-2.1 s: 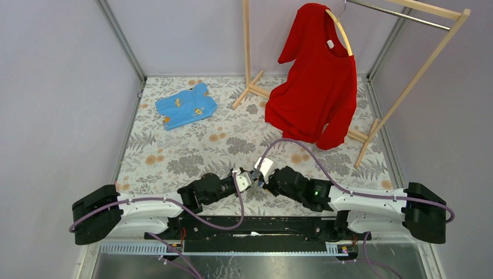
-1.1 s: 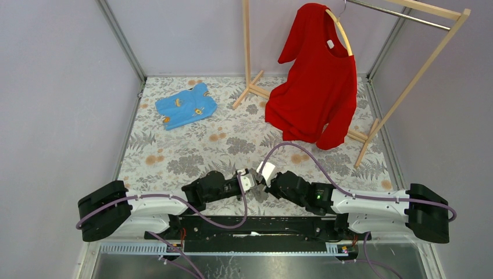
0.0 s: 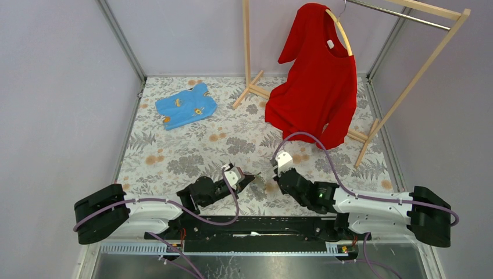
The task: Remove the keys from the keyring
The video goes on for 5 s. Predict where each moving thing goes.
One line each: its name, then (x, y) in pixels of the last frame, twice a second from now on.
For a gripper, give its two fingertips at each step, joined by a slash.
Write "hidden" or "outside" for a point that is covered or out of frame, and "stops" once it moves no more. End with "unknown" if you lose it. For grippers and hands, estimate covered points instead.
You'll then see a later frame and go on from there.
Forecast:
metal keyring plate with handle: (257, 185) (258, 186) (260, 186) (259, 184) (251, 165) (249, 146) (247, 143) (248, 141) (243, 149) (253, 163) (258, 162)
key with solid blue tag: hidden hidden (248, 170) (248, 169) (250, 161) hidden hidden hidden (259, 161) (264, 173) hidden
key with green tag: hidden hidden hidden hidden hidden hidden hidden hidden (260, 154) (267, 167) hidden
key with blue and white tag: hidden hidden hidden hidden hidden hidden hidden hidden (260, 149) (267, 163) hidden
robot's left gripper: (255, 176)/(255, 176) (256, 175)/(256, 175) (258, 176)/(258, 176) (256, 175)/(258, 177) (230, 147)/(241, 147) (234, 151)/(238, 146) (245, 147)/(246, 145) (245, 137)/(245, 137) (245, 152)/(245, 152) (254, 159)/(254, 159) (261, 158)/(261, 158)
robot's right gripper: (278, 175)/(278, 175) (276, 172)/(291, 167) (261, 180)/(271, 173) (263, 181)/(263, 181) (263, 165)/(263, 165) (264, 151)/(264, 151) (260, 149)/(260, 149) (267, 154)/(271, 155) (271, 171)/(276, 162) (270, 186)/(272, 178) (267, 189)/(268, 182)

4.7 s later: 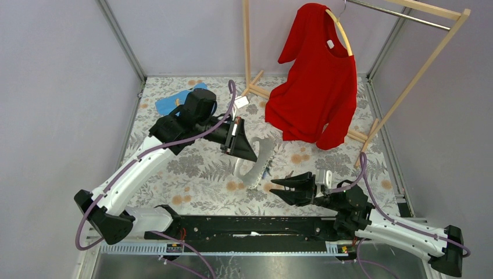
robot's right gripper: (269, 189)/(270, 181) (264, 187)/(265, 182) (265, 183)/(266, 177) (265, 181)/(267, 174) (265, 179)/(267, 172) (264, 179)/(266, 172) (264, 177)/(265, 174) (265, 175)/(265, 175) (265, 176)/(265, 176) (263, 180)/(263, 180) (261, 182)/(261, 182)

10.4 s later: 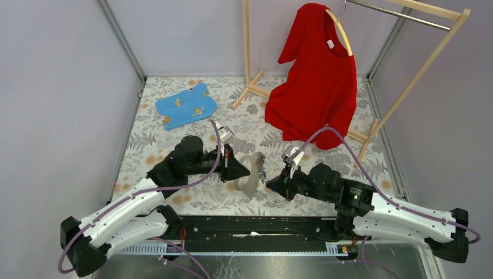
metal keyring plate with handle: (250, 174) (250, 186) (251, 194) (255, 195) (256, 197) (257, 198) (258, 199) (258, 199) (258, 197) (258, 195) (261, 195)
robot's left gripper: (250, 171)/(250, 171) (244, 184)/(246, 185) (240, 175)/(243, 177) (249, 186)/(251, 190) (254, 190)/(256, 195) (255, 187)/(258, 192) (256, 187)/(258, 191) (258, 189)/(258, 189) (258, 186)/(258, 186) stops
robot's right gripper: (267, 184)/(267, 184) (264, 189)/(264, 189) (260, 191)/(260, 191) (260, 190)/(260, 190) (259, 190)/(259, 190) (258, 190)/(258, 190) (258, 190)/(258, 190) (258, 190)/(258, 190) (263, 185)/(263, 185) stops

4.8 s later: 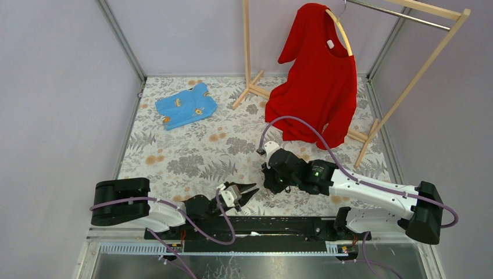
metal keyring plate with handle: (260, 195) (263, 196) (265, 196) (266, 196) (263, 199) (271, 199) (281, 198) (280, 196) (280, 196) (266, 198) (249, 194)
key with solid blue tag: hidden hidden hidden hidden hidden hidden hidden (287, 178) (287, 179) (309, 160) hidden
key with green tag: hidden hidden hidden hidden hidden hidden (279, 198) (277, 197) (277, 197) (269, 197) hidden
robot's left gripper: (257, 184)/(260, 188) (259, 185)/(261, 189) (262, 187)/(264, 191) (263, 189)/(263, 189) (263, 188)/(263, 188) (263, 186)/(265, 190) (261, 184)/(264, 190) (254, 172)/(264, 181) (250, 173)/(263, 181) (247, 172)/(260, 180) (236, 159)/(255, 167)
robot's right gripper: (265, 185)/(265, 185) (263, 188)/(263, 188) (263, 189)/(263, 189) (265, 188)/(265, 188) (269, 189)/(269, 189) (269, 187)/(269, 187) (272, 182)/(272, 182) (298, 169)/(300, 169) (298, 180)/(300, 180) (272, 192)/(275, 192) (243, 163)/(252, 161)

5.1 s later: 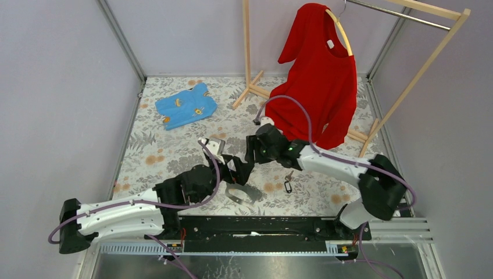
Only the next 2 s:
robot's left gripper: (233, 156)/(253, 163) (224, 142)/(247, 146) (221, 145)/(245, 148) (218, 146)/(242, 148) (217, 146)/(241, 149)
robot's right gripper: (246, 158)/(258, 156) (267, 140)/(289, 136) (286, 146)/(307, 142) (289, 150)/(309, 146) (288, 151)/(309, 147)

